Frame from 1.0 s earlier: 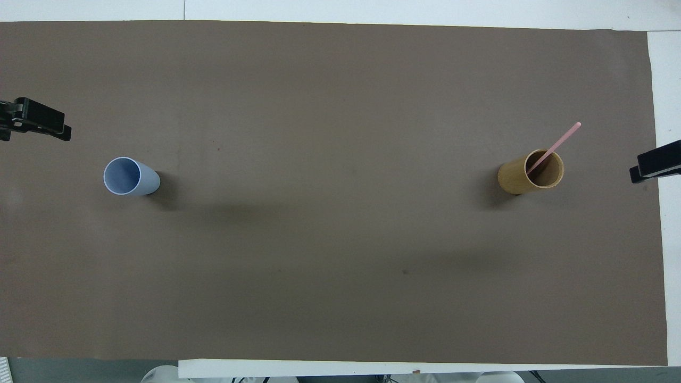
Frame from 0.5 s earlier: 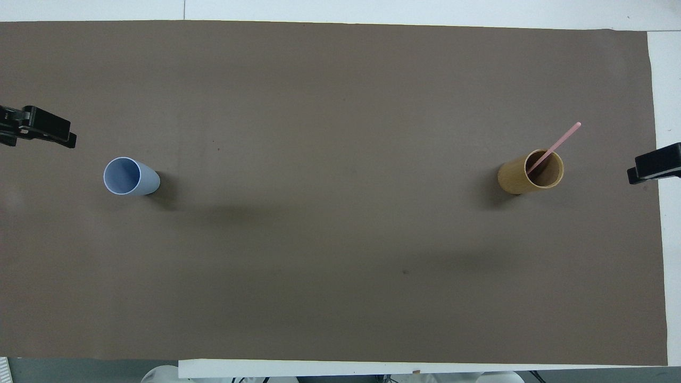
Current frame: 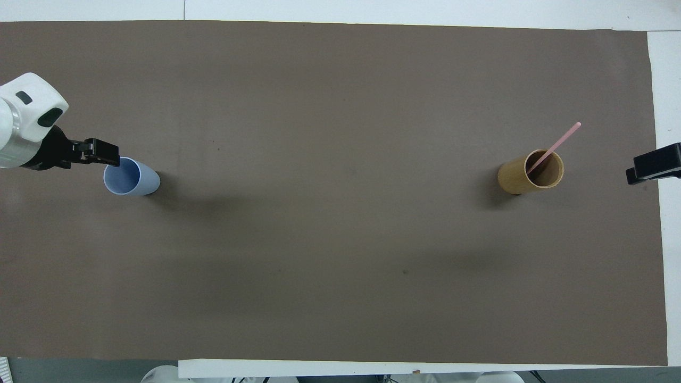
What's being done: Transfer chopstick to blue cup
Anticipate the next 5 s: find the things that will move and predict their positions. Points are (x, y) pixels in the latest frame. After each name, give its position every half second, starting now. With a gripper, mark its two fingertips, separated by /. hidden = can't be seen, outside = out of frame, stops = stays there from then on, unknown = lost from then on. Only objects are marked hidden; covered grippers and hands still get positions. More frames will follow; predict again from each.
blue cup: (131, 177) (131, 177) (141, 179) (170, 178) (226, 169) (318, 191) (345, 197) (346, 191) stops
pink chopstick: (550, 152) (550, 152) (550, 152) (550, 152) (550, 152) (549, 152) (548, 154) (549, 157) (574, 152) (532, 142) (385, 174)
robot's left gripper: (115, 161)/(69, 164) (106, 177)/(66, 184) (114, 182)/(85, 186) (133, 184)/(131, 184) (219, 174)/(216, 175) (303, 196)/(301, 196) (330, 202)/(325, 203) (348, 185)/(310, 195) (240, 144)/(194, 160) (88, 137)/(34, 144) (28, 144)/outside
robot's right gripper: outside/(632, 177) outside/(630, 177) (670, 143)/(612, 145) (620, 129)/(573, 128) (585, 121)/(552, 119) (579, 134)/(553, 136) (574, 136)/(557, 137) (568, 130)/(564, 130) (603, 117)/(598, 117) (561, 100)/(555, 100) (394, 142)/(388, 142)

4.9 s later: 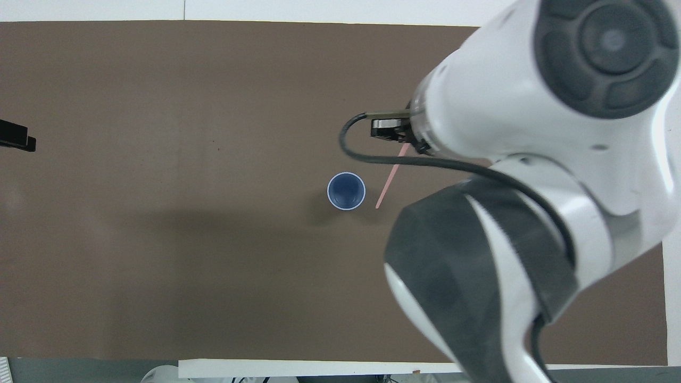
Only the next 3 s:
pink chopstick: (393, 173) (345, 179) (350, 177) (354, 175) stops
robot's left gripper: (27, 144)/outside (30, 144)/outside (30, 146)/outside (35, 151)/outside (35, 152)/outside (48, 156)/outside (46, 156)/outside
robot's right gripper: (412, 137)/(406, 137) (361, 145)/(356, 145) (365, 138)/(360, 138) (384, 143)/(359, 142) (490, 113)/(433, 104) (660, 148)/(592, 141) outside/(632, 174)

